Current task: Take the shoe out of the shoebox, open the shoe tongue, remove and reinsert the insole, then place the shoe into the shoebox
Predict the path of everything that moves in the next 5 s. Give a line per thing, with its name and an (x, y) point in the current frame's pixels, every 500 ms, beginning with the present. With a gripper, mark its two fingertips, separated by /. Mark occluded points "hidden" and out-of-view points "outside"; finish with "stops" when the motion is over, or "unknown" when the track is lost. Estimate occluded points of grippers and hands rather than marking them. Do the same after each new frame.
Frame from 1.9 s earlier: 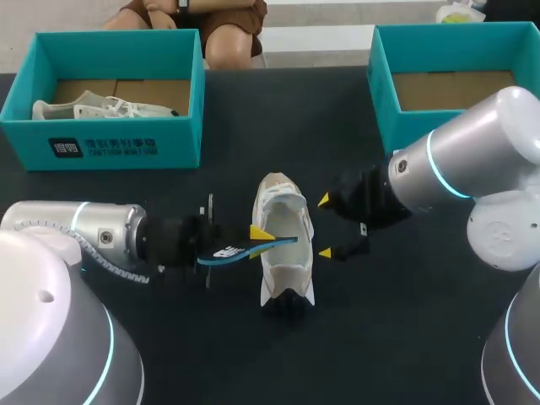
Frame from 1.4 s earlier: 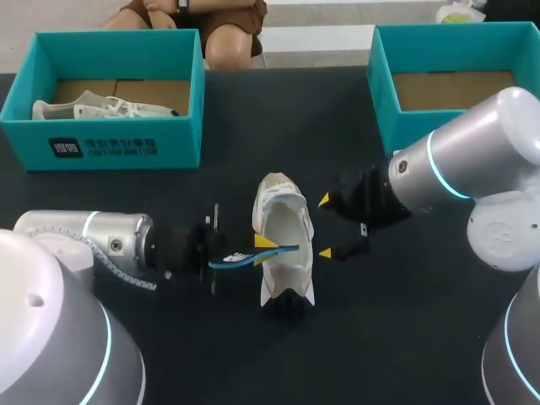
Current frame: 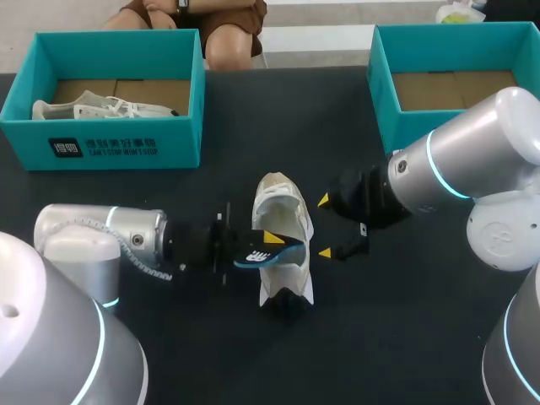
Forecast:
black and blue insole: (268, 251) (277, 252) (281, 253) (281, 252) (282, 247) (283, 245) (284, 242) (284, 236) stops
robot's left gripper: (283, 247)/(283, 250) (289, 244)/(289, 250) (288, 230)/(288, 250) (281, 239)/(281, 257) (279, 251)/(278, 254) (279, 246)/(279, 251) (279, 243)/(279, 252) (282, 254)/(282, 256) (284, 245)/(283, 250) (289, 239)/(287, 256) (286, 254)/(286, 257)

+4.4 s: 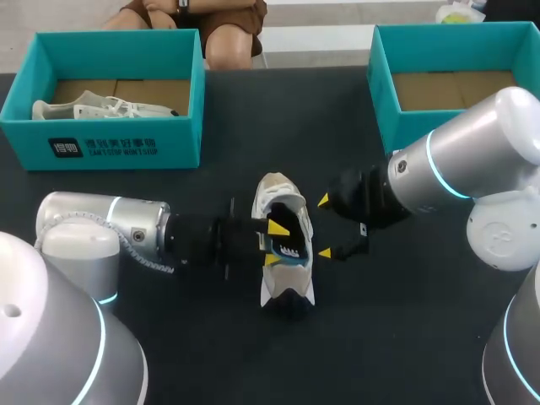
robot's left gripper: (288, 237)/(286, 256) (288, 255)/(287, 257) (287, 245)/(286, 249) (286, 240)/(284, 256) (286, 254)/(286, 256) (284, 245)/(283, 251) (279, 229)/(276, 261) (275, 200)/(265, 250) (273, 167)/(247, 214) (270, 175)/(227, 207) (274, 177)/(226, 201)
robot's right gripper: (323, 256)/(323, 213) (323, 256)/(323, 213) (323, 256)/(323, 213) (323, 256)/(323, 213) (323, 256)/(323, 213) (323, 256)/(323, 213) (323, 256)/(323, 213) (323, 256)/(323, 213) (323, 256)/(323, 213) (344, 256)/(342, 213) (385, 236)/(379, 195)

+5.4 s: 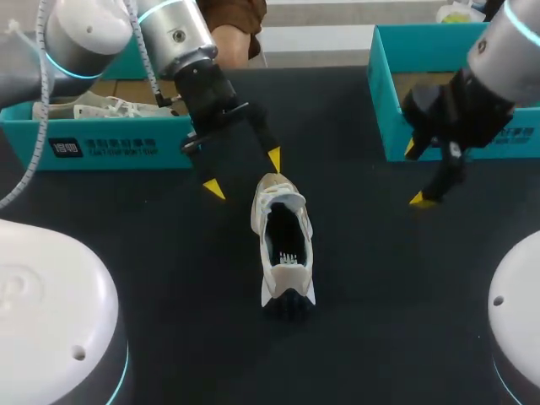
robot's left gripper: (274, 177)/(227, 201) (275, 176)/(227, 200) (265, 183)/(231, 193) (258, 192)/(257, 192) (266, 211)/(265, 211) (280, 243)/(280, 243) (290, 260)/(289, 260) (293, 263)/(292, 263) (289, 281)/(289, 281) (294, 262)/(294, 262) (285, 233)/(284, 233)
robot's right gripper: (414, 208)/(408, 167) (432, 196)/(425, 153) stops

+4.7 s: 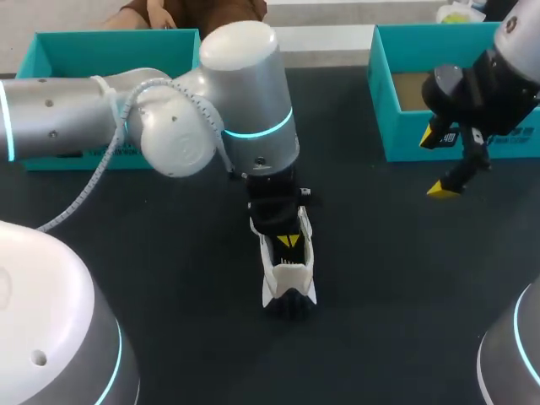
robot's left gripper: (291, 246)/(290, 246) (281, 229)/(280, 229) (295, 229)/(267, 231) (304, 229)/(259, 232) (306, 211)/(260, 217) (298, 208)/(261, 213) (287, 220)/(272, 222) (288, 234)/(272, 236) (287, 211)/(256, 224) (292, 206)/(248, 224) (277, 214)/(244, 248)

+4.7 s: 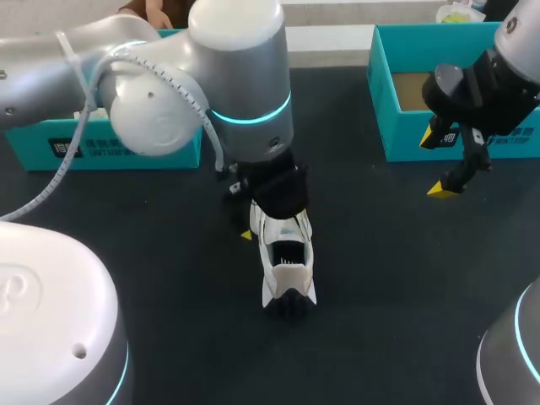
beige and white sneaker: (284, 243) (284, 243) (284, 243) (284, 243) (284, 243) (284, 243) (277, 223) (265, 189) (254, 155) (210, 107) (145, 52)
robot's left gripper: (291, 211)/(250, 236) (270, 212)/(245, 251) (268, 231)/(267, 273) (282, 252)/(284, 295) (288, 275)/(290, 316) (289, 296)/(290, 314) (283, 287)/(283, 295) (269, 219)/(268, 227) (248, 195)/(247, 203) (201, 152)/(199, 159) (125, 96)/(122, 102)

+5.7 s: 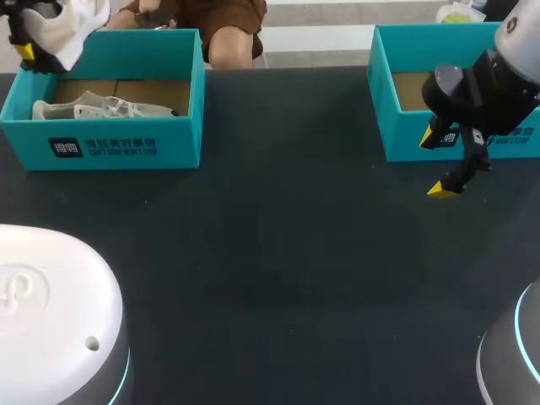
beige and white sneaker: (69, 22) (67, 20) (64, 22) (68, 28) (73, 34) (77, 36) (91, 40) (105, 57) (112, 71) (116, 76) (118, 79)
robot's left gripper: (34, 57)/(30, 61) (32, 52)/(28, 56) (13, 51)/(6, 54) outside outside outside (21, 39)/(13, 38) (38, 60)/(30, 59) (47, 79)/(39, 78) (56, 83)/(49, 82) (60, 90)/(52, 89)

